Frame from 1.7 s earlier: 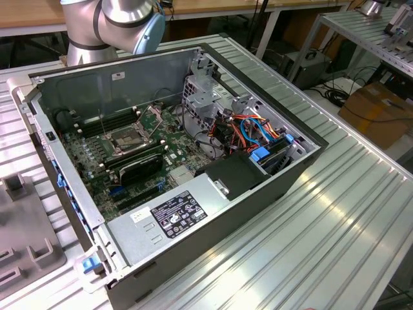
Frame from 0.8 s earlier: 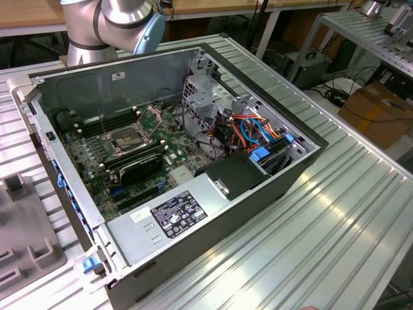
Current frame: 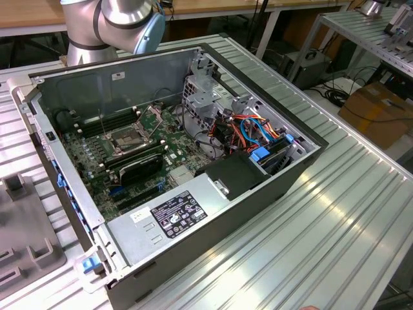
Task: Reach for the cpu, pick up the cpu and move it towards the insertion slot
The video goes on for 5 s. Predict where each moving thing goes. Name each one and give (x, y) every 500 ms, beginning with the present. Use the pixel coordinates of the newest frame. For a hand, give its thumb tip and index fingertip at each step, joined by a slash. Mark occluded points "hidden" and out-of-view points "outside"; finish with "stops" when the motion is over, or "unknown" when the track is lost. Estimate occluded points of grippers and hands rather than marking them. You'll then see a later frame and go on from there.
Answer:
human hand: (302, 309)/(310, 308) (302, 309)/(310, 308) (302, 309)/(310, 308) (302, 309)/(310, 308) (302, 309)/(310, 308) (302, 309)/(310, 308) (302, 309)/(310, 308) (302, 309)/(310, 308) (302, 309)/(310, 308) (302, 309)/(308, 308) (303, 309)/(302, 305)

